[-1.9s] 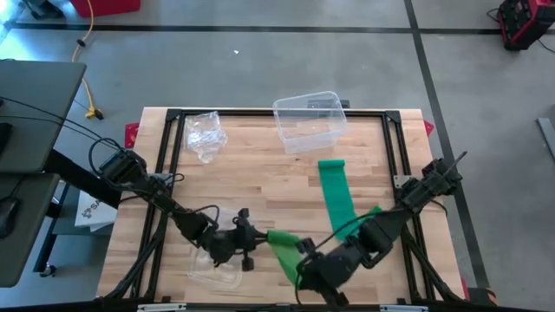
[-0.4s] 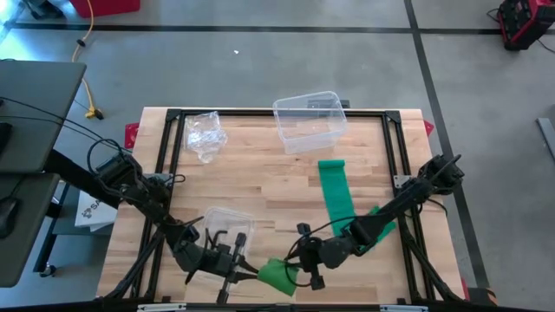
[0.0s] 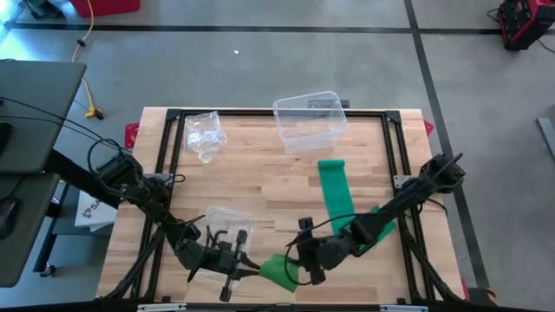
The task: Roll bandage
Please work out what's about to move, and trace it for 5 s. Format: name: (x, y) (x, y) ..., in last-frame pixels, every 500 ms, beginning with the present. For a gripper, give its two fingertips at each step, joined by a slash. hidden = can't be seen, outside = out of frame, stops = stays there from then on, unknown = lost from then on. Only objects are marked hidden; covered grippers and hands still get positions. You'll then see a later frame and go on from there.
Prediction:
light green bandage: (279, 272) (281, 270) (281, 269) (284, 263) (287, 257) (287, 259) (286, 260) (289, 263) (300, 276) (310, 291) (311, 287)
robot's left gripper: (266, 273)/(266, 273) (267, 269)/(267, 270) (267, 268)/(267, 268) (274, 251)/(274, 251) (274, 257)/(274, 257) (273, 259)/(273, 259) (273, 259)/(273, 260) (270, 258)/(268, 266) (254, 246)/(252, 259) (283, 272)/(280, 288) (292, 277)/(288, 293)
robot's right gripper: (289, 260)/(286, 246) (296, 259)/(293, 244) (304, 252)/(302, 237) (323, 265)/(325, 251) (307, 266)/(309, 252) (302, 267)/(303, 252) (299, 263)/(300, 256) (302, 263)/(302, 263) (308, 266)/(308, 266) (327, 285)/(327, 285) (324, 279)/(324, 279)

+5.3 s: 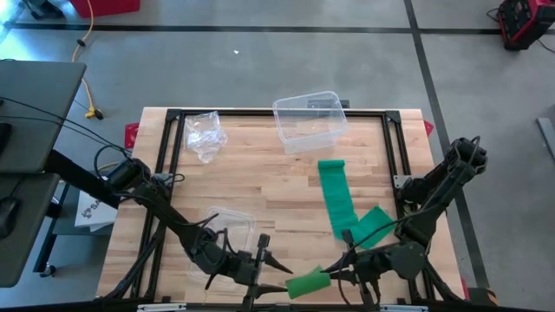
light green bandage: (308, 283) (307, 279) (297, 256) (287, 231) (281, 220) (294, 218) (300, 215) stops
clear lid with black handle: (221, 248) (221, 248) (221, 248) (221, 248) (221, 248) (215, 247) (210, 246) stops
robot's left gripper: (293, 274)/(290, 290) (295, 270)/(292, 286) (295, 270)/(295, 272) (280, 235)/(280, 235) (271, 221)/(271, 221) (285, 224)/(285, 224) (286, 216)/(286, 216) (291, 220)/(291, 220) (291, 213)/(291, 213) stops
robot's right gripper: (322, 276)/(322, 276) (320, 269)/(320, 269) (320, 263)/(319, 261) (328, 253)/(329, 241) (293, 256)/(291, 246) (307, 280)/(304, 267) (293, 240)/(293, 230) (304, 259)/(301, 248) (298, 236)/(296, 226) (298, 234)/(297, 225) (296, 220)/(296, 215)

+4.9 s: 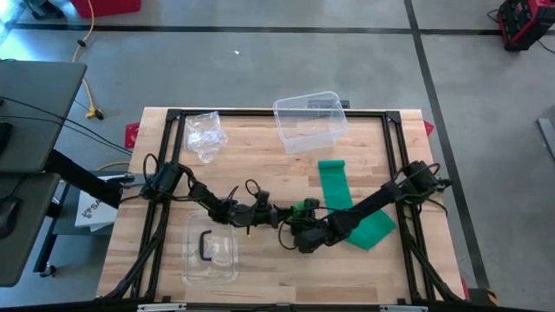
light green bandage: (303, 212) (303, 223) (290, 231) (293, 228) (296, 224) (298, 224) (296, 221) (296, 220) (290, 225) (287, 228) (285, 224)
robot's left gripper: (291, 212)/(291, 212) (288, 221)/(289, 221) (280, 232)/(280, 232) (280, 220)/(280, 220) (284, 231)/(284, 231) (287, 228)/(287, 228) (285, 222)/(285, 222) (282, 217)/(282, 217) (278, 224)/(278, 224) (274, 223)/(274, 223) (279, 231)/(279, 232)
robot's right gripper: (295, 221)/(296, 215) (303, 241)/(303, 241) (313, 253)/(313, 253) (311, 252)/(311, 252) (314, 240)/(313, 233) (306, 233)/(304, 220) (297, 228)/(295, 216) (302, 230)/(302, 229) (293, 237)/(293, 237) (298, 257)/(297, 248) (304, 250)/(301, 239)

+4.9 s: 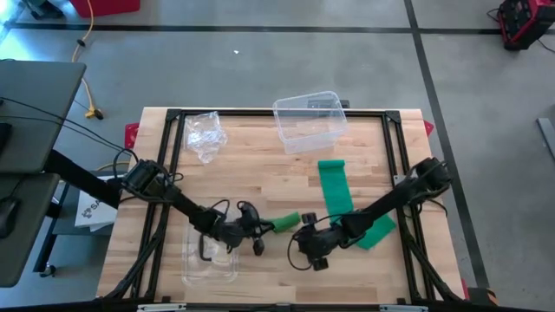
light green bandage: (285, 223) (283, 228) (283, 226) (282, 228) (283, 230) (284, 240) (283, 244) stops
robot's left gripper: (275, 225)/(275, 226) (273, 224)/(273, 224) (273, 222)/(273, 223) (270, 221)/(270, 221) (270, 233)/(270, 233) (272, 238)/(272, 238) (273, 245)/(273, 246) (269, 245)/(269, 245) (268, 240)/(268, 248) (267, 239)/(267, 249) (280, 243)/(280, 253)
robot's right gripper: (299, 251)/(297, 240) (304, 254)/(300, 243) (286, 242)/(283, 232) (285, 246)/(285, 246) (277, 227)/(277, 227) (279, 232)/(279, 232) (281, 235)/(281, 235) (277, 235)/(277, 235) (280, 241)/(280, 241) stops

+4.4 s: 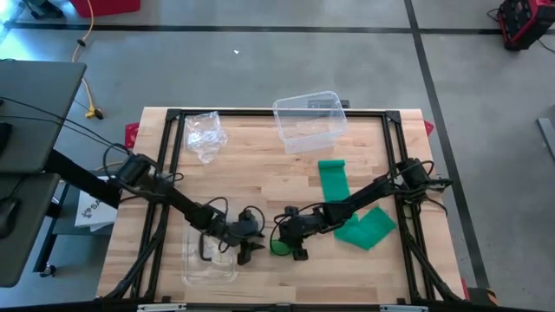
robot's left gripper: (264, 237)/(264, 247) (280, 242)/(280, 252) (278, 245)/(278, 255) (277, 244)/(277, 255) (278, 245)/(278, 255) (279, 246)/(280, 256) (281, 249)/(282, 259) (281, 248)/(281, 256) (283, 245)/(283, 253) (284, 241)/(284, 254) (252, 180)/(258, 189)
robot's right gripper: (279, 240)/(279, 240) (279, 239)/(279, 239) (286, 239)/(285, 236) (293, 249)/(289, 236) (291, 257)/(288, 246) (290, 248)/(289, 245) (291, 245)/(290, 241) (295, 253)/(290, 237) (298, 251)/(294, 234) (303, 247)/(300, 230) (314, 231)/(311, 214)

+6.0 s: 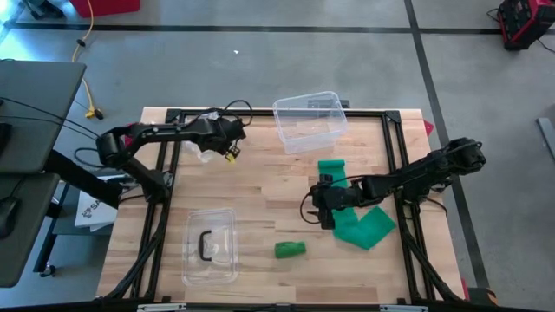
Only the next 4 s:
clear plastic wrapper: (206, 139) (225, 167) (256, 211) (270, 225) (276, 213) (276, 211) (275, 221) stops
robot's left gripper: (215, 138)/(221, 143) (237, 167)/(237, 167) (260, 222)/(260, 222) (257, 223)/(257, 223) (248, 209)/(248, 212) (261, 214)/(261, 222) (258, 229)/(258, 233) (254, 230)/(254, 230) (256, 221)/(256, 221)
robot's right gripper: (307, 212)/(307, 196) (309, 231)/(309, 215) (299, 225)/(298, 208) (291, 223)/(287, 212) (296, 206)/(296, 206) (279, 218)/(279, 218) (283, 253)/(282, 248) (277, 252)/(275, 239) (291, 242)/(287, 230)

